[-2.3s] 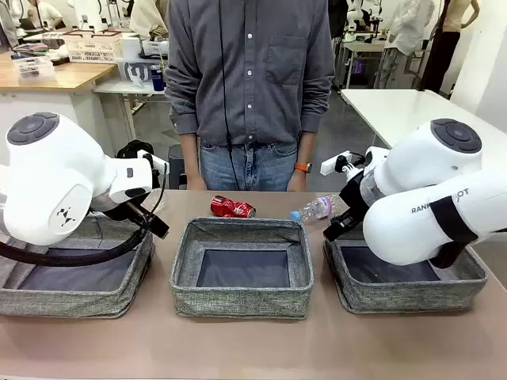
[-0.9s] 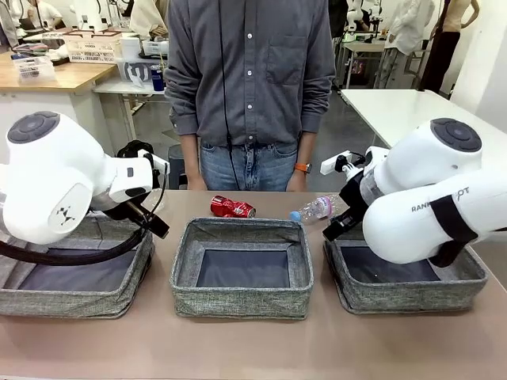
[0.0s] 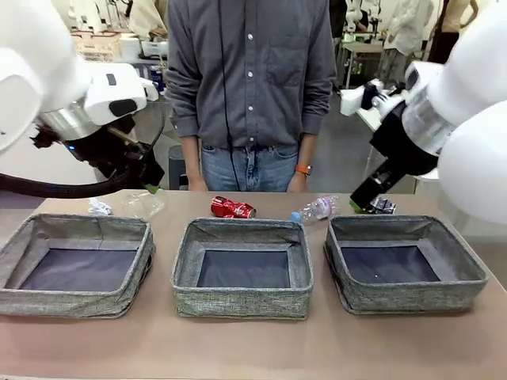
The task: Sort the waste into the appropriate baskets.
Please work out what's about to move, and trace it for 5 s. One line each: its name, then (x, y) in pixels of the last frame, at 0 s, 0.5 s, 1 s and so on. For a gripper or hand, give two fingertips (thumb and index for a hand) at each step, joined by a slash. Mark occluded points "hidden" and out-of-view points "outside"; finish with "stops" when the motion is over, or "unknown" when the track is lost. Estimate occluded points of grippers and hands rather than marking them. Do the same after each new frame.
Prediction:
hand on the left: (205, 197)/(200, 209) (205, 197)/(200, 209) (205, 197)/(200, 209) (205, 197)/(200, 209) (220, 165)/(220, 178) (188, 164)/(178, 177) (144, 171)/(120, 183) (135, 173)/(109, 184) stops
robot's left gripper: (154, 188)/(113, 173) (118, 143)/(94, 164) (87, 77)/(95, 124) (103, 106)/(106, 147) (95, 95)/(100, 137) (96, 95)/(101, 138) (96, 95)/(101, 138) (96, 95)/(101, 138) (77, 144)/(49, 164) (56, 159)/(19, 172) (56, 159)/(19, 172)
robot's right gripper: (389, 181)/(356, 205) (420, 161)/(396, 144) (475, 120)/(488, 68) (449, 137)/(457, 92) (463, 130)/(475, 82) stops

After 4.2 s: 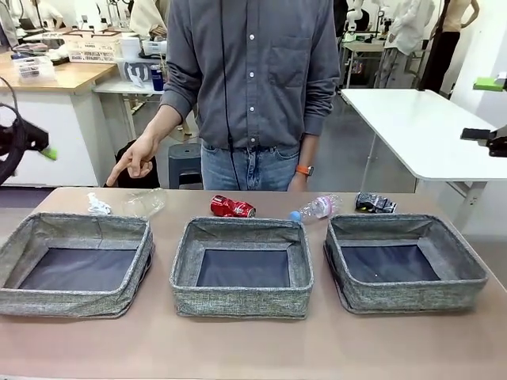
robot's left gripper: (57, 157)/(21, 171) (56, 159)/(19, 172) (54, 160)/(16, 172) (54, 162)/(16, 172) (80, 160)/(46, 164) (87, 171)/(55, 176) (100, 192)/(69, 197) (114, 204)/(84, 208) (112, 212)/(97, 214) (106, 214)/(103, 214) (105, 212)/(103, 213)

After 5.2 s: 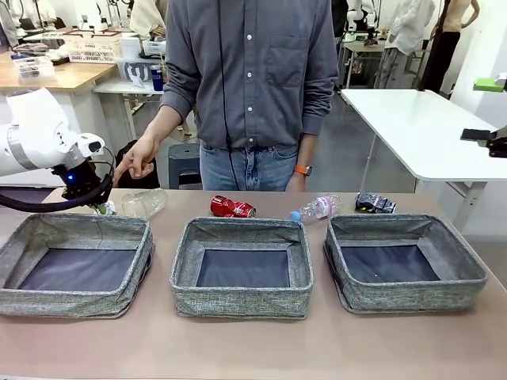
crumpled white paper: (103, 207) (65, 188) (27, 170) (44, 167) (102, 156) (162, 122) (222, 88) (239, 64) (246, 58) stops
hand on the left: (137, 174)/(112, 186) (164, 184)/(149, 197) (190, 195)/(185, 207) (180, 194)/(175, 207) (178, 195)/(173, 207) (189, 195)/(184, 208) (200, 196)/(194, 208) stops
hand on the right: (287, 198)/(292, 210) (280, 197)/(284, 209) (273, 196)/(277, 208) (268, 194)/(273, 207) (270, 196)/(275, 209) (278, 197)/(283, 210) (286, 198)/(291, 210) (287, 199)/(292, 211) (288, 199)/(293, 211) (288, 199)/(293, 211) (299, 196)/(308, 209)
robot's left gripper: (104, 211)/(102, 211) (64, 169)/(61, 169) (28, 175)/(25, 175) (37, 174)/(34, 174) (101, 160)/(98, 160) (208, 127)/(205, 127) (231, 87)/(228, 86) (241, 64)/(238, 63) (246, 60)/(243, 60) stops

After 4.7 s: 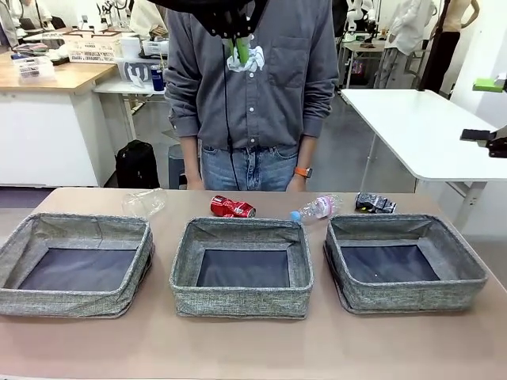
crumpled white paper: (246, 59) (246, 59) (246, 59) (246, 59) (283, 102) (346, 173) (376, 204) (383, 207) (375, 254) (367, 251) (366, 249)
hand on the right: (288, 199)/(293, 211) (306, 193)/(319, 207) (323, 187)/(344, 203) (339, 181)/(365, 199) (341, 181)/(367, 199) (341, 181)/(366, 199) (340, 181)/(366, 199) (340, 181)/(365, 199) (339, 181)/(364, 199) (338, 178)/(362, 196) (299, 184)/(311, 196)
robot's left gripper: (246, 61)/(243, 61) (246, 61)/(243, 61) (246, 61)/(243, 61) (246, 61)/(243, 61) (258, 74)/(255, 74) (345, 181)/(342, 182) (388, 215)/(385, 215) (401, 209)/(385, 208) (410, 208)/(378, 206) (413, 203)/(373, 201) (359, 132)/(314, 142)
robot's right gripper: (462, 132)/(474, 84) (462, 132)/(474, 84) (462, 132)/(474, 84) (462, 132)/(474, 84) (476, 137)/(485, 90) outside outside outside outside outside outside

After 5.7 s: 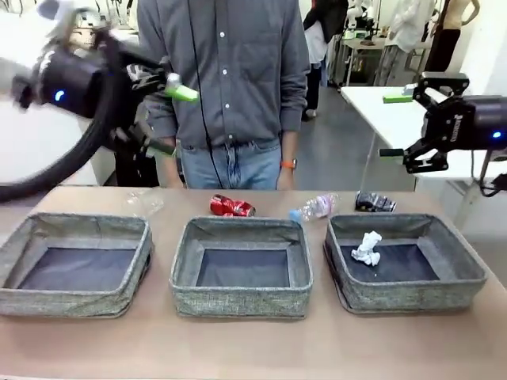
hand on the left: (182, 196)/(177, 207) (181, 195)/(177, 207) (199, 196)/(193, 208) stops
hand on the right: (278, 193)/(284, 205) (280, 196)/(284, 207) (284, 198)/(288, 210) (287, 184)/(298, 197) (290, 170)/(307, 185) (291, 165)/(311, 183) (292, 166)/(312, 188) stops
robot's left gripper: (201, 104)/(181, 150) (144, 147)/(157, 195) (143, 131)/(153, 181) stops
robot's right gripper: (380, 154)/(383, 102) (381, 143)/(388, 87) (383, 142)/(390, 87) (383, 142)/(390, 87) (383, 142)/(390, 87) (383, 142)/(390, 87) (381, 148)/(387, 94) (358, 210)/(338, 184) (403, 207)/(412, 213) (401, 201)/(424, 221) (374, 170)/(386, 196)

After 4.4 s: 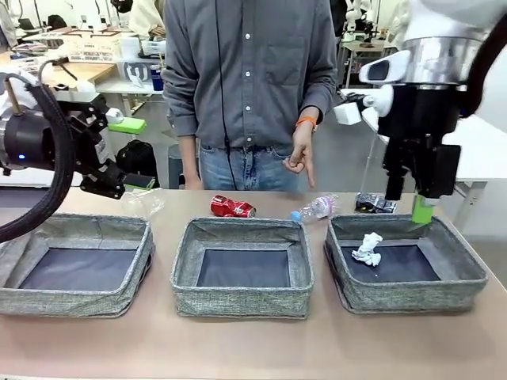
hand on the right: (292, 165)/(313, 187) (292, 165)/(313, 187) (292, 165)/(313, 187) (292, 165)/(313, 187) (289, 165)/(310, 187) (286, 165)/(307, 187) (285, 165)/(307, 187) (285, 165)/(307, 188) (286, 166)/(306, 189) (285, 166)/(306, 189) (283, 170)/(301, 189)
robot's right gripper: (398, 201)/(422, 222) (385, 184)/(401, 208) (358, 162)/(362, 187) (350, 171)/(357, 194) (343, 176)/(353, 196) (336, 184)/(344, 203) (325, 193)/(332, 212) (323, 197)/(330, 217) (322, 205)/(327, 216) (325, 208)/(328, 215) (329, 206)/(332, 212)

